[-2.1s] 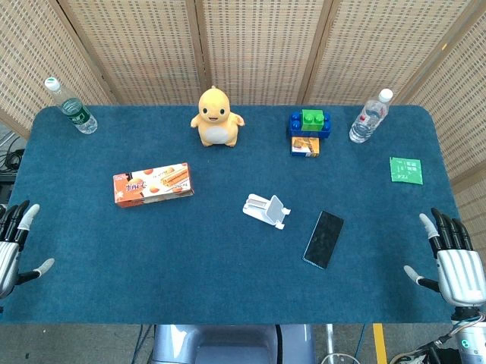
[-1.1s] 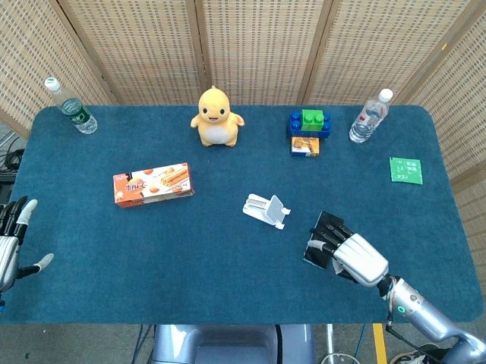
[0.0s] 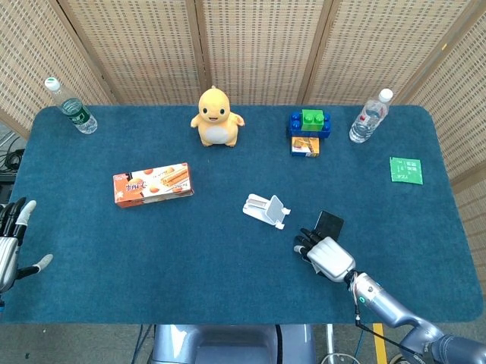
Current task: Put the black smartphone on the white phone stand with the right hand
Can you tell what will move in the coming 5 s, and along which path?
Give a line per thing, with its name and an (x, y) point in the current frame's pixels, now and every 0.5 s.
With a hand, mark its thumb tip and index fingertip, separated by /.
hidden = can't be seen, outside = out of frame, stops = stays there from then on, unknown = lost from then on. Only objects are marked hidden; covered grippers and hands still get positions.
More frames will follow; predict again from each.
black smartphone: (323, 240) (332, 240) (351, 236) (362, 230) (364, 227) (364, 227) (364, 227) (364, 227) (364, 227) (365, 229) (358, 223)
right robot hand: (314, 267)/(295, 248) (335, 278)/(314, 258) (364, 281)/(346, 262) (396, 274)/(379, 251) (398, 257)/(387, 222) (368, 245)/(364, 201) (340, 245)/(337, 206) (342, 243)/(340, 205) (342, 243)/(341, 208) (342, 243)/(342, 211) (333, 231)/(333, 198)

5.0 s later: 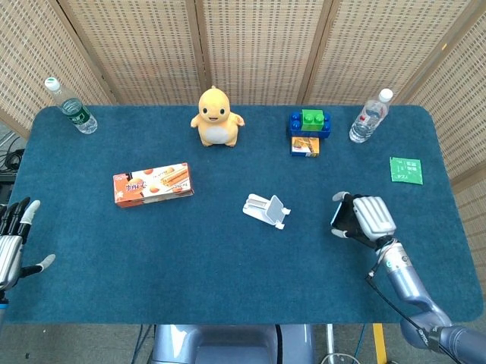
black smartphone: (358, 223) (326, 200) (290, 197) (272, 197) (265, 199) (267, 202) (269, 202) stops
right robot hand: (333, 231)/(333, 198) (302, 207)/(306, 171) (267, 204)/(273, 168) (248, 201)/(256, 167) (243, 204)/(249, 170) (246, 206)/(251, 174) (247, 205)/(254, 174) (248, 204)/(256, 174) (249, 207)/(258, 169) (257, 207)/(268, 156) (301, 209)/(309, 156)

